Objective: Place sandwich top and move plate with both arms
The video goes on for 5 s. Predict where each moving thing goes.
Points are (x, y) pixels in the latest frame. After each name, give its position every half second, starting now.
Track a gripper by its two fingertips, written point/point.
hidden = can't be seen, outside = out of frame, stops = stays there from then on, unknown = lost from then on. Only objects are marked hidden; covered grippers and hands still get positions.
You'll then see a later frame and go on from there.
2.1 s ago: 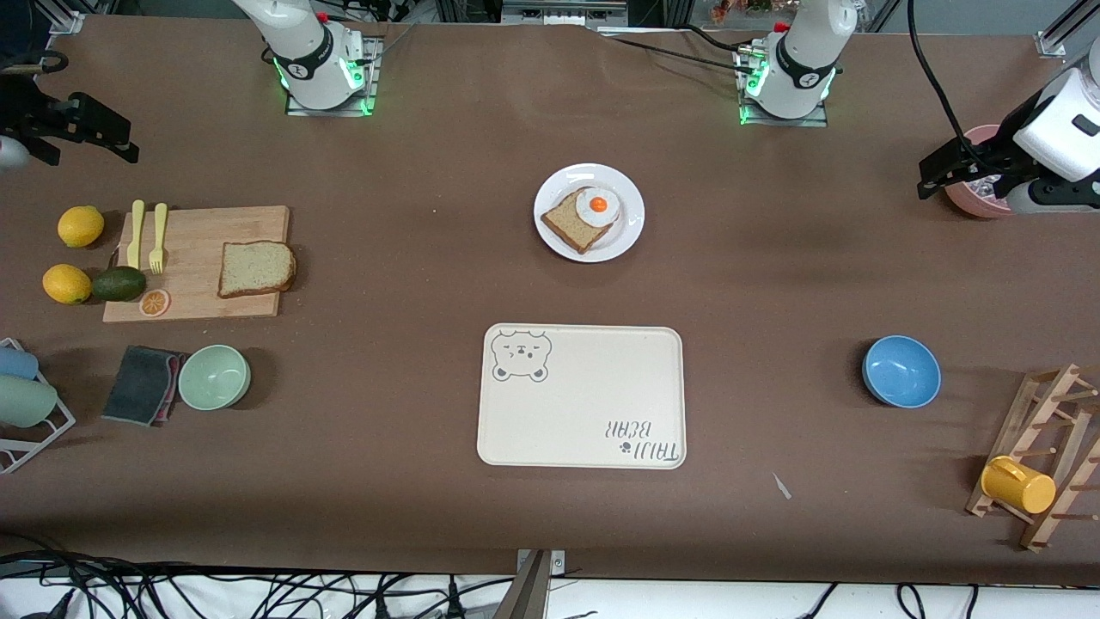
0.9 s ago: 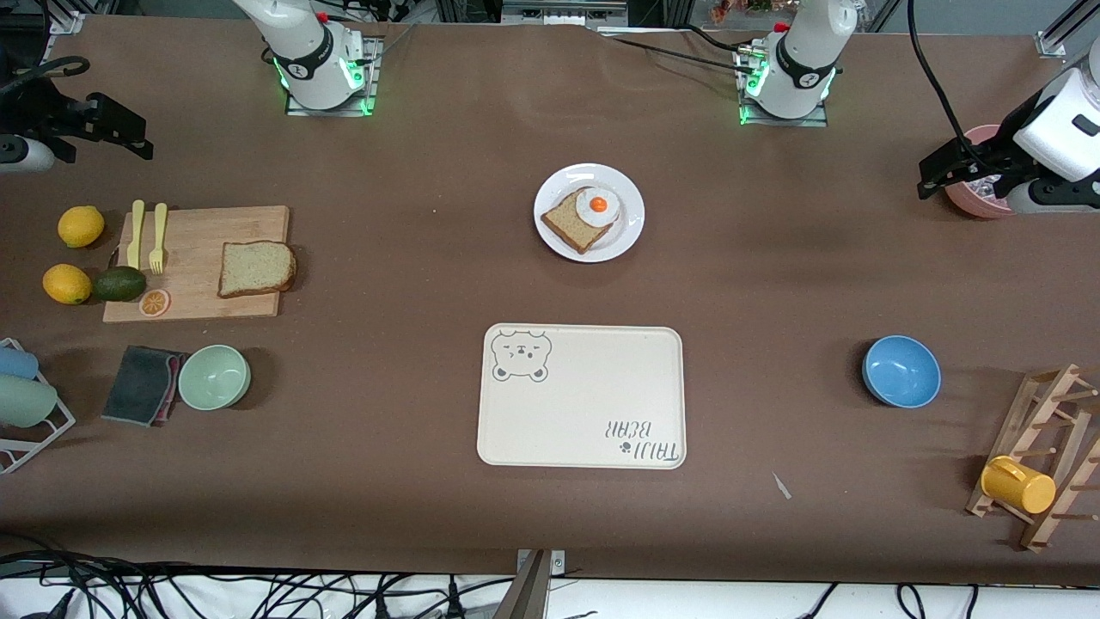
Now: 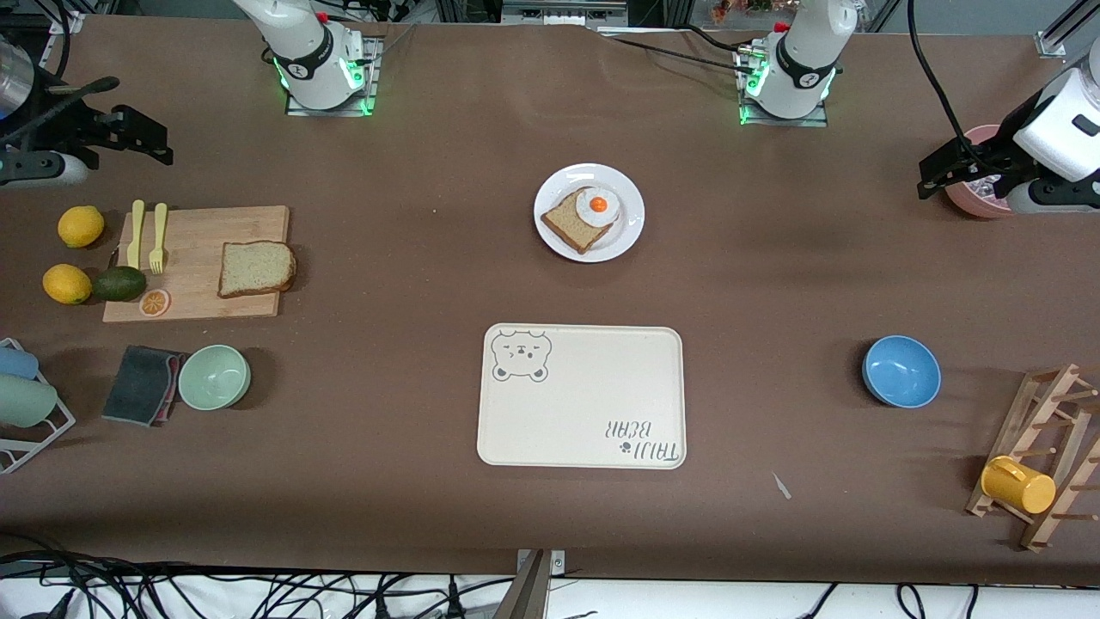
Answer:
plain bread slice: (256, 268) (256, 268) (256, 268) (256, 268) (256, 268) (256, 268) (256, 268) (254, 272) (251, 276) (256, 279) (338, 260)
robot's right gripper: (101, 163)/(168, 159) (169, 203)/(230, 196) (214, 223)/(271, 224) (226, 242)/(280, 245) (250, 253)/(300, 257) (268, 265)/(310, 267) (263, 268)/(304, 272) (267, 269)/(292, 271) (267, 274)/(273, 275) (243, 265)/(249, 265) (326, 240)/(331, 239)

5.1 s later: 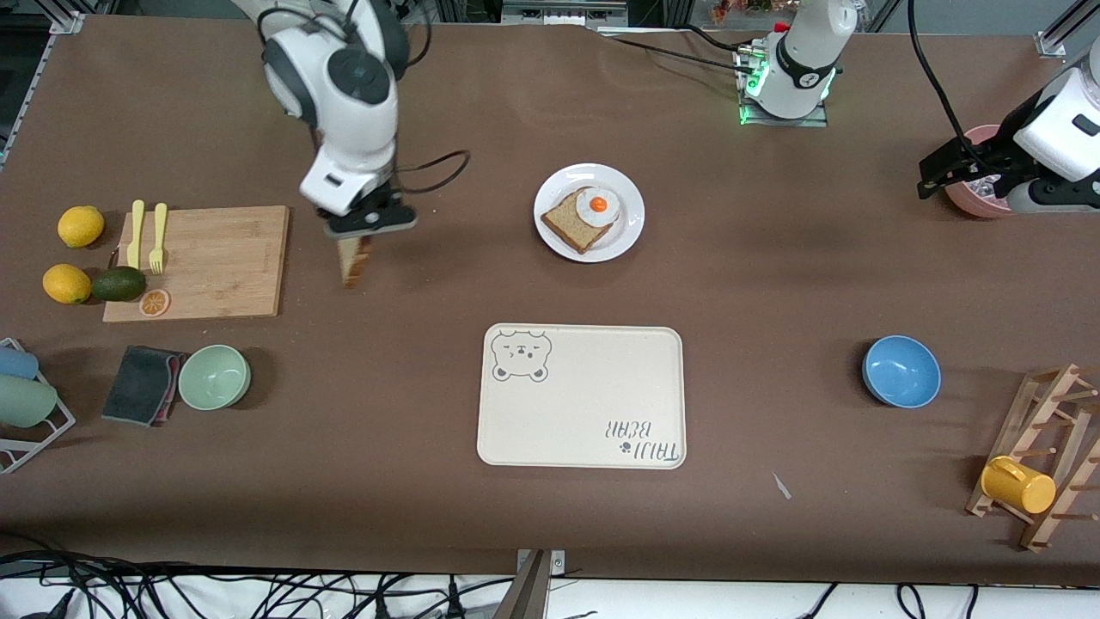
plain bread slice: (354, 256) (466, 207) (529, 185) (567, 186) (580, 197) (581, 202) (587, 201) stops
robot's right gripper: (356, 231)/(361, 230) (462, 188)/(467, 187) (535, 151)/(539, 150) (578, 166)/(582, 165) (592, 178)/(595, 177) (589, 179)/(599, 178) (578, 177)/(611, 174) (581, 176)/(623, 174) (541, 175)/(594, 170) (441, 188)/(504, 187) (306, 201)/(374, 197)

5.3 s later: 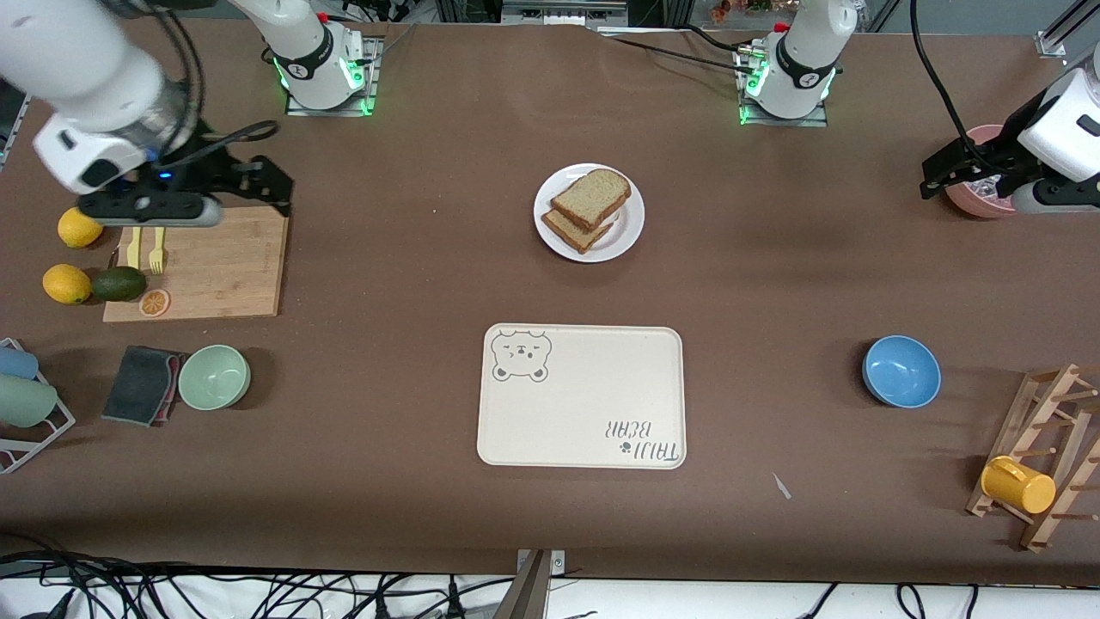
robot's left gripper: (925, 191)/(995, 190) (925, 191)/(995, 190) (893, 206)/(959, 207) (779, 234)/(827, 240) (706, 237)/(740, 255) (652, 243)/(680, 266) (623, 236)/(646, 256) (624, 234)/(642, 252) (619, 234)/(630, 247) (621, 236)/(623, 240) (621, 236)/(622, 238)
robot's right gripper: (220, 209)/(285, 210) (97, 184)/(165, 190) (67, 177)/(137, 185) (63, 176)/(130, 186) (58, 173)/(126, 183) (40, 168)/(108, 180) (19, 162)/(88, 175) (20, 162)/(89, 175) (22, 163)/(90, 175) (19, 160)/(87, 173) (35, 147)/(102, 160)

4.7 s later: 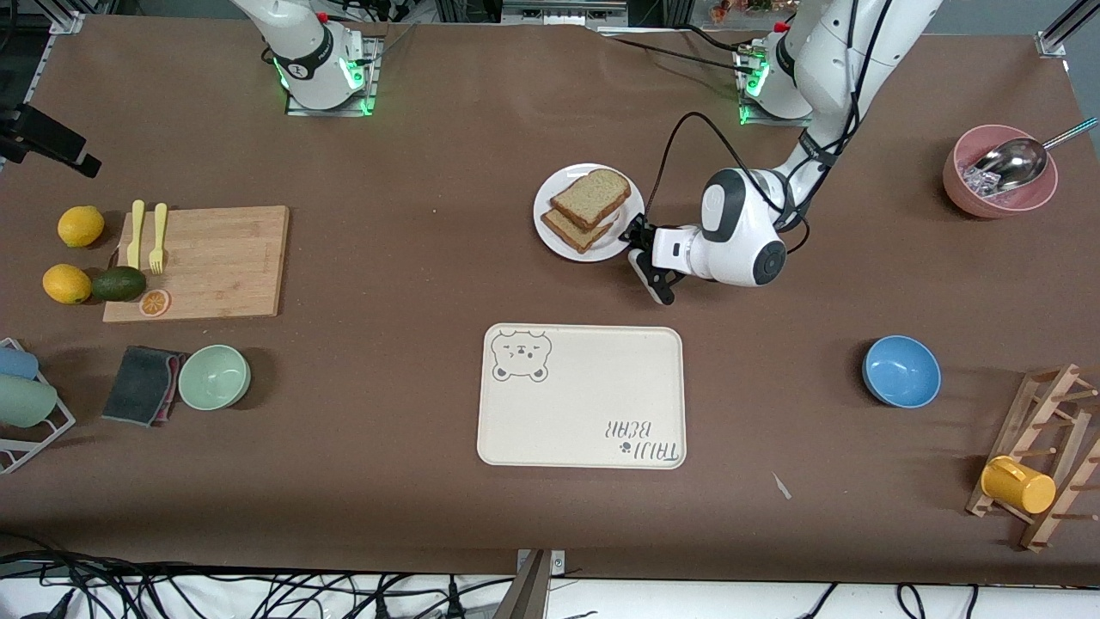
plain bread slice: (591, 199) (586, 205) (580, 243) (574, 281) (569, 319) (577, 382) stops
white round plate: (589, 213) (586, 218) (582, 258) (578, 297) (574, 337) (584, 399) stops
sandwich base bread slice: (579, 220) (576, 227) (573, 267) (571, 307) (569, 347) (581, 409) stops
robot's left gripper: (621, 236)/(622, 239) (620, 238)/(622, 240) (622, 240)/(623, 242) (621, 283)/(623, 285) (622, 347)/(624, 348) (633, 400)/(634, 400) (626, 401)/(628, 401) (625, 398)/(636, 405) (635, 394)/(653, 409) (672, 373)/(702, 396) (756, 333)/(801, 361)

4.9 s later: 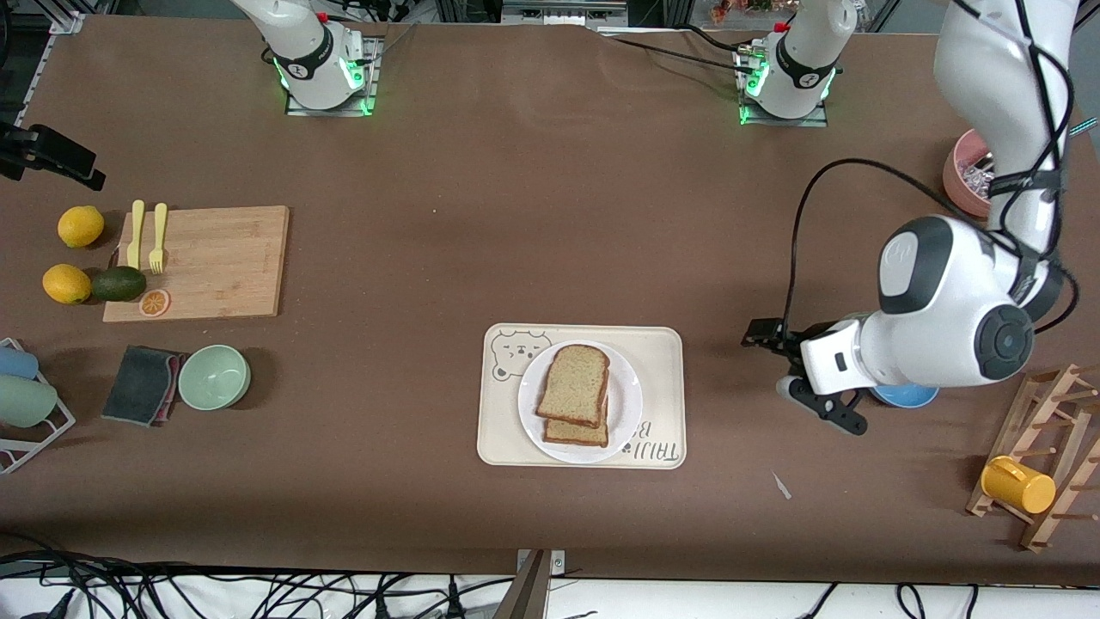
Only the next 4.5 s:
robot's left gripper: (746, 339)/(789, 366) (817, 283)/(877, 308) (883, 219)/(951, 233) (888, 199)/(957, 211) stops

